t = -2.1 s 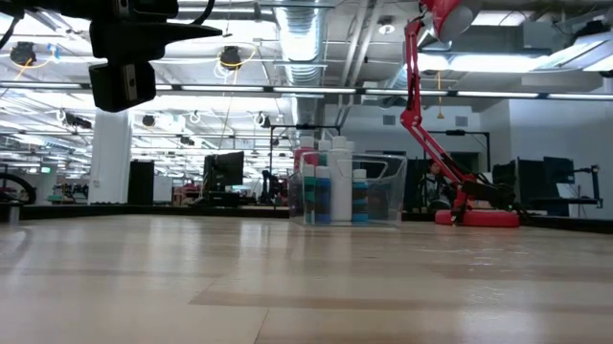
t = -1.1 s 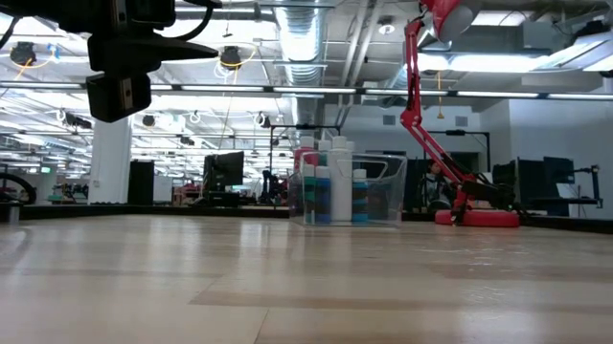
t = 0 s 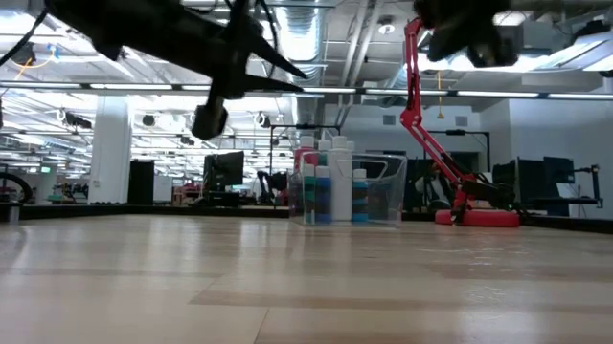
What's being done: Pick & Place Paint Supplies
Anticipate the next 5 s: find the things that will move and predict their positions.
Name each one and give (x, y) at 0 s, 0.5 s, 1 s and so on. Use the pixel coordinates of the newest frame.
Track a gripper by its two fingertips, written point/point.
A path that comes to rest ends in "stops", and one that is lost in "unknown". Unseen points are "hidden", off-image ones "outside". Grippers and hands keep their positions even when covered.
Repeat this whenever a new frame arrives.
robot's left gripper: (304, 86)/(307, 77) (314, 103)/(314, 103) (332, 154)/(332, 154) (330, 174)/(330, 174) (320, 178)/(320, 178) (310, 186)/(310, 186) (310, 182)/(310, 182) (304, 144)/(304, 144) (309, 124)/(309, 124) stops
robot's right gripper: (433, 60)/(434, 60) (407, 84)/(407, 84) (400, 121)/(400, 121) (394, 115)/(394, 115) (395, 115)/(395, 115) (395, 115)/(395, 115) (395, 115)/(395, 115) (394, 110)/(394, 110) (383, 66)/(383, 66) (420, 46)/(420, 46) (422, 47)/(422, 47)

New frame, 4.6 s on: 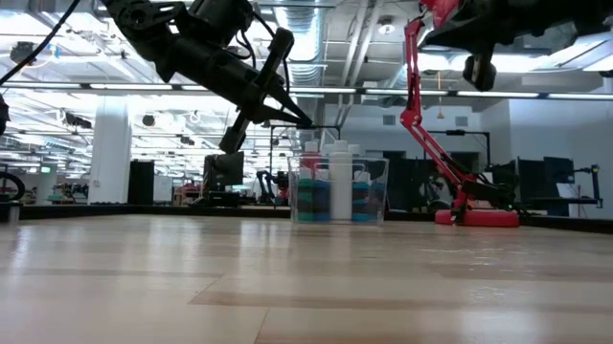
robot's left gripper: (311, 122)/(311, 122) (312, 120)/(312, 120) (312, 119)/(312, 119) (313, 117)/(313, 117) (315, 114)/(315, 114) (316, 111)/(316, 111) (316, 111)/(316, 111) (319, 104)/(319, 104) (297, 14)/(297, 14) outside outside
robot's right gripper: (424, 41)/(424, 41) (421, 45)/(421, 45) (445, 24)/(445, 24) (487, 9)/(487, 9) (498, 20)/(498, 20) (494, 32)/(494, 32) (491, 76)/(491, 76) (485, 81)/(485, 81) stops

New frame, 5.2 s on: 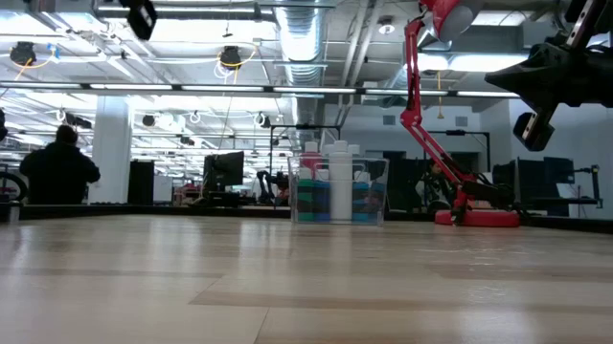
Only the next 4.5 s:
robot's left gripper: outside (159, 15)/(159, 15) (145, 43)/(145, 43) (147, 76)/(147, 76) (148, 76)/(148, 76) (148, 70)/(148, 70) (149, 66)/(149, 66) (149, 64)/(149, 64) stops

